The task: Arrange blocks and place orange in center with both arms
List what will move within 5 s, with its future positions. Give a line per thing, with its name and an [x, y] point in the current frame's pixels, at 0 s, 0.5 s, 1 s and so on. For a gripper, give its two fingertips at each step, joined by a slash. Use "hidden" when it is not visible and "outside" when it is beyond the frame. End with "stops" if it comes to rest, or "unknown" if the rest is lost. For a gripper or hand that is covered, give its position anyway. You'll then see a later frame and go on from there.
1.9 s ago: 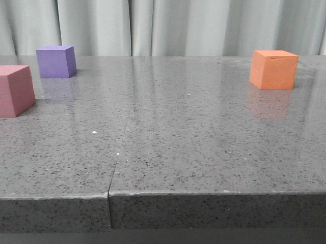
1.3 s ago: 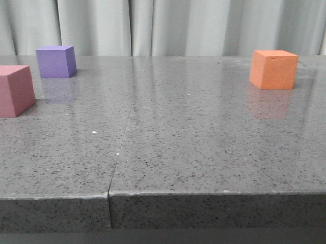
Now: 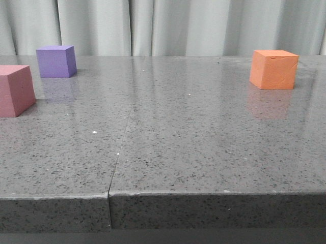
orange block: [274, 69] [274, 69] [274, 69] [274, 69] [274, 69] [274, 69] [274, 69] [274, 69] [268, 53] [237, 36] [189, 41]
right gripper: outside outside outside outside [260, 20]/[313, 25] [256, 43]/[306, 45] [252, 70]/[300, 71] [255, 79]/[296, 77] [251, 64]/[288, 62] [218, 47]/[254, 47] [168, 51]/[205, 56]

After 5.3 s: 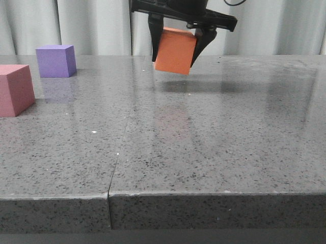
orange block: [175, 51] [173, 62] [171, 67] [169, 71] stops
right gripper: [153, 62]/[191, 67] [152, 72]/[188, 77] [148, 69]/[189, 76] [143, 67]/[189, 76] outside outside outside outside outside outside outside

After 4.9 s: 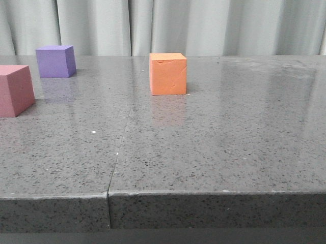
left gripper: outside outside outside outside outside outside outside outside [173, 16]/[170, 12] [179, 50]/[174, 42] [177, 72]/[173, 63]

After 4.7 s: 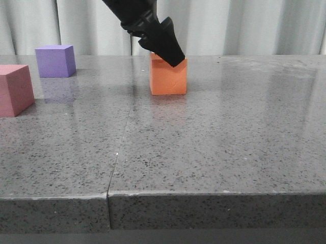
orange block: [169, 73] [168, 73] [169, 72] [170, 54] [118, 49] [65, 43] [25, 46] [32, 66] [34, 70] stops
left gripper: [179, 62]/[174, 53] [175, 79]/[172, 70] [173, 78]/[171, 69] [174, 60]/[172, 52] [126, 54]/[111, 46] [78, 47]/[50, 40] [42, 49]/[2, 42] [49, 68]/[7, 63] [56, 72]/[8, 69] [51, 49]/[8, 49] [33, 19]/[5, 21]

